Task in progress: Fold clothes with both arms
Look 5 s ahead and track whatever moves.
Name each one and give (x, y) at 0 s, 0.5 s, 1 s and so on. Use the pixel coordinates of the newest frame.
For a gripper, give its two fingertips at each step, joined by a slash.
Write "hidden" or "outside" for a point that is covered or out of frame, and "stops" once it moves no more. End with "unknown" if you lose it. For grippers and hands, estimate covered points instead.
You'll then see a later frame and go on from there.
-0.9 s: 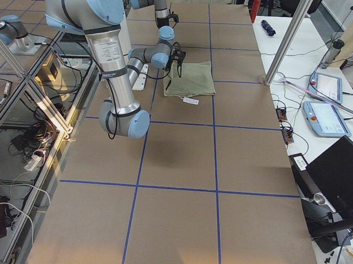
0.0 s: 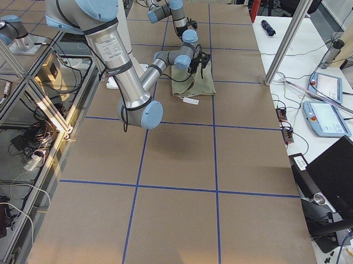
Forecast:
robot's left gripper: (188, 53)/(188, 53) (197, 54)/(198, 54) (208, 52)/(211, 54) (210, 47)/(214, 51) (210, 34)/(212, 39) (218, 12)/(217, 19) outside outside outside outside outside
robot's right gripper: (195, 73)/(195, 73) (200, 74)/(200, 74) (211, 75)/(208, 78) (214, 66)/(208, 76) (208, 63)/(204, 73) (213, 78)/(213, 89) (212, 120)/(218, 136) (191, 146)/(197, 164) (186, 150)/(189, 169) (181, 156)/(182, 175) (180, 161)/(182, 181)

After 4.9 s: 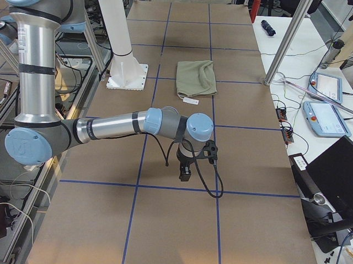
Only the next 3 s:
robot's right gripper: (180, 159)/(182, 178) (184, 170)/(186, 191) (188, 171)/(189, 191) stops

